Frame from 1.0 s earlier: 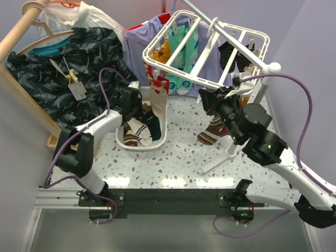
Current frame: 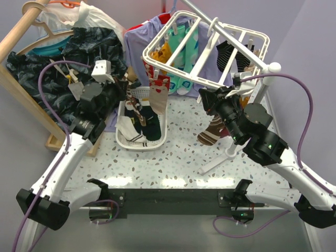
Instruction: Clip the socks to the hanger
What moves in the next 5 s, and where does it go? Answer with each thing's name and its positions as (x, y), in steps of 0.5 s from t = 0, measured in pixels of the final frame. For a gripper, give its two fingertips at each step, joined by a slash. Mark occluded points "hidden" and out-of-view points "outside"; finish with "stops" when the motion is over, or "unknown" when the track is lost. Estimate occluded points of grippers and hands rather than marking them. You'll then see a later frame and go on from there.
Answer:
brown striped sock: (134, 98) (143, 115) (170, 131) (184, 132) (185, 125) (187, 123) (191, 128) (193, 128) (203, 116) (203, 110) (193, 113)
white hanger clip: (201, 97) (200, 97) (200, 97) (200, 97) (199, 96) (199, 96) (198, 96) (199, 95) (205, 94) (207, 92) (203, 92)
robot's left gripper: (127, 81)/(127, 81) (136, 91)/(136, 91) (178, 118)/(178, 118) (185, 111)/(185, 111) (188, 108)/(188, 108) (190, 105)/(190, 105) (192, 105)/(192, 105) (194, 104)/(194, 104) (184, 98)/(195, 105) (145, 104)/(163, 114) (112, 121)/(132, 127)
robot's right gripper: (202, 89)/(204, 88) (203, 88)/(205, 88) (202, 88)/(204, 88) (202, 88)/(204, 88) (202, 88)/(204, 88) (201, 87)/(203, 87) (200, 88)/(203, 87) (198, 88)/(204, 88) (196, 94)/(213, 91) (211, 125)/(227, 109) (240, 146)/(257, 134)

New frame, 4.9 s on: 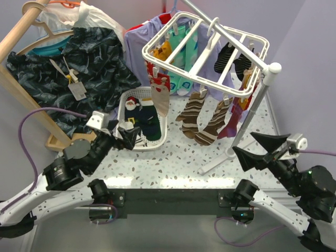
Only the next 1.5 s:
brown striped sock: (191, 113) (203, 110) (195, 114) (200, 112)
robot's left gripper: (119, 120)/(139, 127) (94, 128)/(115, 131) (88, 133)/(106, 134) (88, 134)/(107, 135)
robot's right gripper: (233, 145)/(250, 131) (246, 145)/(265, 137) (249, 143)/(269, 136) (248, 143)/(269, 136)

